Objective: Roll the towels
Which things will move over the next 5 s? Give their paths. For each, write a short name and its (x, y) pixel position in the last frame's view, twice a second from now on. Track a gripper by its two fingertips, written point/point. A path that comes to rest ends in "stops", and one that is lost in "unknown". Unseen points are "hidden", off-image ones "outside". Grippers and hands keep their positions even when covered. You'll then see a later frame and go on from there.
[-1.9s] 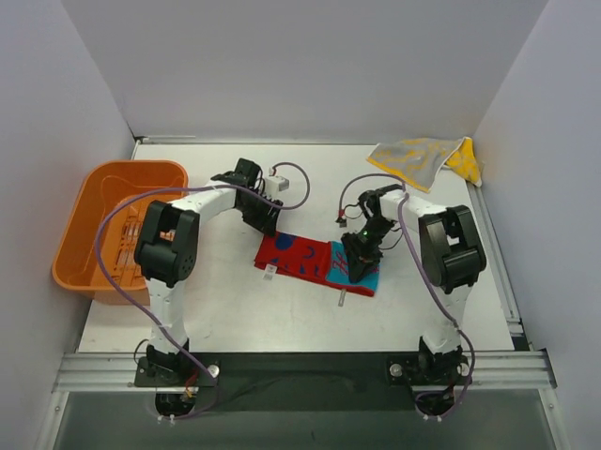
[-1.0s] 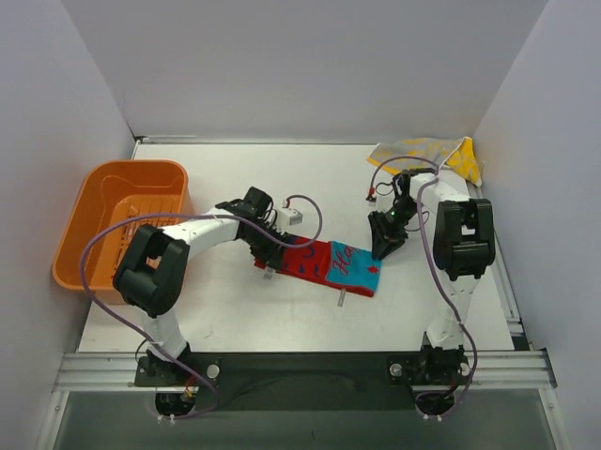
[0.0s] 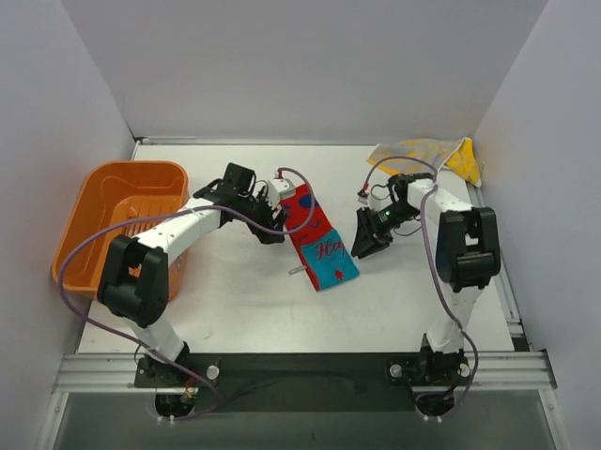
red and blue towel: (317, 239) (316, 250) (316, 251) (315, 252) (314, 254) (312, 255) (310, 254) (310, 252) (311, 248) stops
robot's left gripper: (274, 225)/(284, 239) (279, 256)/(282, 276) (306, 285)/(302, 305) (315, 300)/(312, 311) (311, 310)/(311, 310) (307, 310)/(307, 310) (313, 277)/(313, 277) (302, 268)/(302, 268) (306, 262)/(306, 262) stops
robot's right gripper: (352, 255)/(358, 257) (335, 290)/(340, 292) (325, 257)/(331, 259) (313, 275)/(319, 277) (312, 279)/(317, 282) (313, 258)/(320, 259) (311, 269)/(317, 270) (307, 266)/(320, 266) (325, 241)/(337, 244) (324, 255)/(329, 258) (320, 259)/(323, 261)

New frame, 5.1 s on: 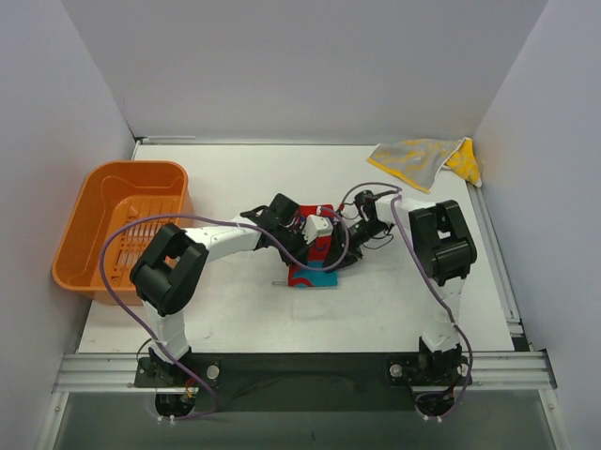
red and blue towel: (313, 247) (312, 247) (310, 248) (309, 247) (306, 248) (304, 250) (302, 251) (300, 252) (299, 252) (305, 254) (310, 254)
robot's left gripper: (306, 263)/(306, 263) (285, 251)/(291, 262) (300, 269)/(300, 290) (304, 272)/(303, 291) (298, 279)/(298, 282) (296, 283)/(296, 285) (294, 284)/(295, 285) (293, 285)/(293, 286) (290, 284)/(291, 285) (273, 257)/(276, 260) (260, 239)/(265, 246)
robot's right gripper: (324, 268)/(327, 270) (328, 271)/(332, 273) (324, 272)/(331, 275) (323, 270)/(330, 273) (337, 261)/(344, 263) (344, 269)/(357, 253) (320, 297)/(322, 274) (308, 295)/(307, 277) (306, 286)/(306, 282) stops

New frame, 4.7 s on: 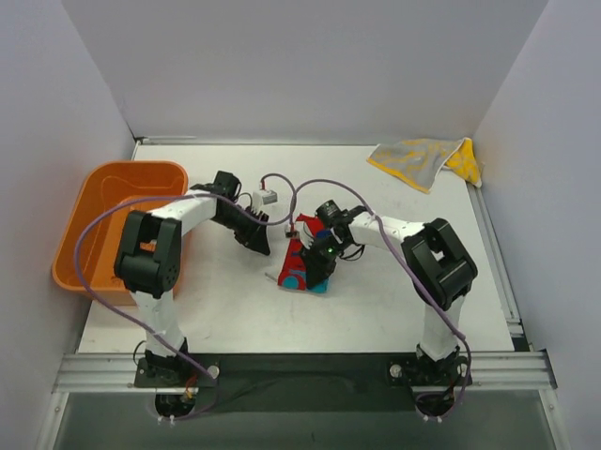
robot's left gripper: (267, 249)/(271, 253) (266, 249)/(270, 260) (301, 265)/(300, 282) (304, 270)/(299, 285) (305, 277)/(305, 279) (306, 285)/(306, 287) (302, 285)/(303, 286) (298, 284)/(299, 284) (298, 283)/(300, 283) (297, 282)/(300, 282) (293, 278)/(297, 277)
robot's right gripper: (308, 285)/(309, 283) (306, 280)/(307, 280) (307, 279)/(308, 279) (307, 278)/(308, 279) (312, 260)/(318, 262) (323, 241)/(334, 241) (339, 228)/(354, 228) (359, 247)/(372, 233) (322, 291)/(325, 265) (307, 288)/(306, 267) (305, 284)/(305, 278)

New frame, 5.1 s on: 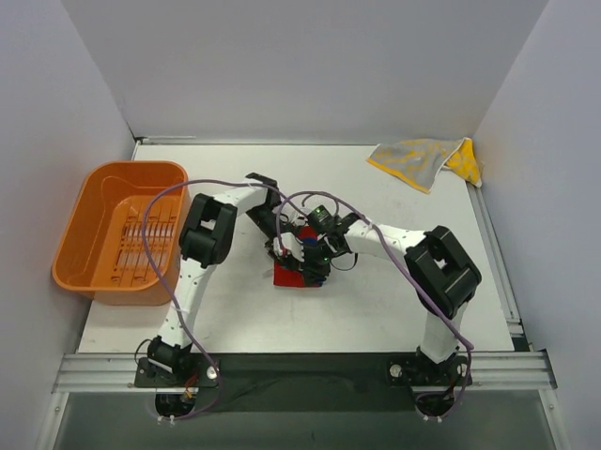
robot's left gripper: (290, 269)/(294, 268) (262, 189)/(267, 191) (247, 204)/(255, 219) (289, 260)/(286, 280) (296, 266)/(295, 271) (288, 276)/(287, 281) (288, 259)/(288, 260) (288, 257)/(289, 258) (286, 260)/(287, 261) (273, 248)/(276, 251) (248, 208)/(256, 218)
robot's right gripper: (305, 284)/(305, 278) (304, 283)/(305, 279) (303, 277)/(304, 276) (303, 277)/(304, 277) (306, 272)/(307, 272) (327, 230)/(337, 229) (354, 241)/(366, 232) (311, 270)/(316, 243) (302, 259)/(302, 256) (301, 266)/(302, 263) (305, 270)/(307, 268)

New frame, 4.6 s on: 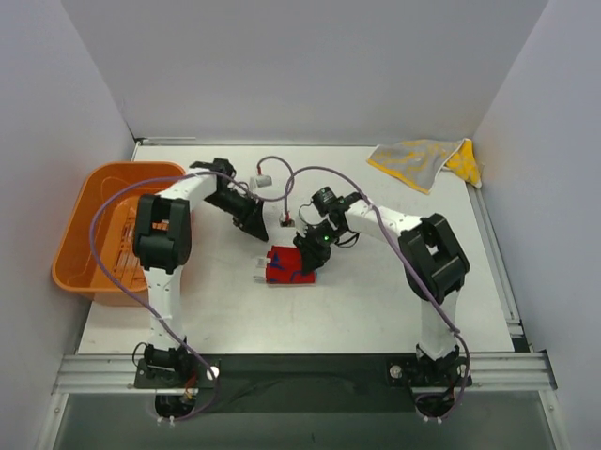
red and blue towel: (290, 265) (291, 266) (292, 267) (292, 265) (287, 255) stops
robot's left gripper: (264, 234)/(269, 238) (251, 215)/(259, 228) (281, 259)/(280, 282) (286, 265)/(285, 271) (280, 253)/(281, 257) (280, 253)/(282, 254) (280, 253)/(281, 253) (279, 251)/(281, 251) (264, 238)/(272, 247) (285, 246)/(288, 269) (292, 245)/(291, 265)
robot's right gripper: (304, 271)/(305, 268) (304, 269)/(306, 268) (304, 269)/(305, 270) (307, 264)/(314, 265) (320, 246)/(331, 248) (303, 239)/(315, 241) (297, 247)/(307, 249) (299, 248)/(302, 249) (299, 250)/(301, 251) stops

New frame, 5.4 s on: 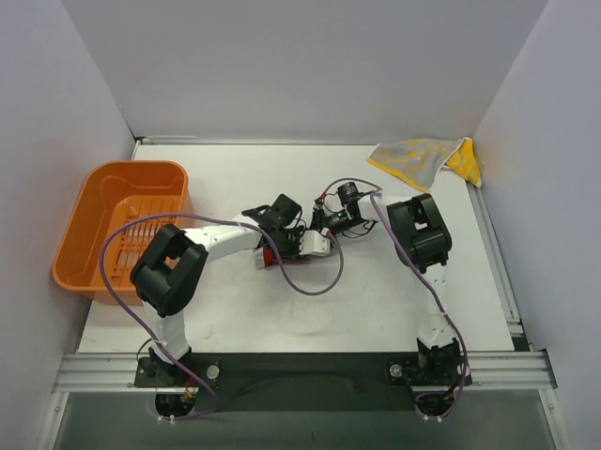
red and blue towel: (286, 253) (272, 233) (221, 201) (153, 196) (150, 201) (168, 206) stops
robot's left gripper: (291, 250)/(291, 259) (279, 230)/(283, 236) (194, 161)/(201, 163) (130, 183)/(139, 183) (155, 200)/(164, 198) (171, 209)/(178, 208) (167, 209)/(183, 208) (156, 205)/(182, 207) (133, 154)/(164, 162) (161, 148)/(190, 162) (161, 156)/(191, 171)
robot's right gripper: (299, 249)/(301, 252) (330, 211)/(343, 229) (353, 223)/(371, 233) (365, 222)/(387, 221) (363, 220)/(386, 213) (365, 223)/(388, 217) (365, 223)/(389, 217) (365, 223)/(389, 217) (386, 190)/(413, 182) (397, 191)/(421, 181) (415, 180)/(419, 177)

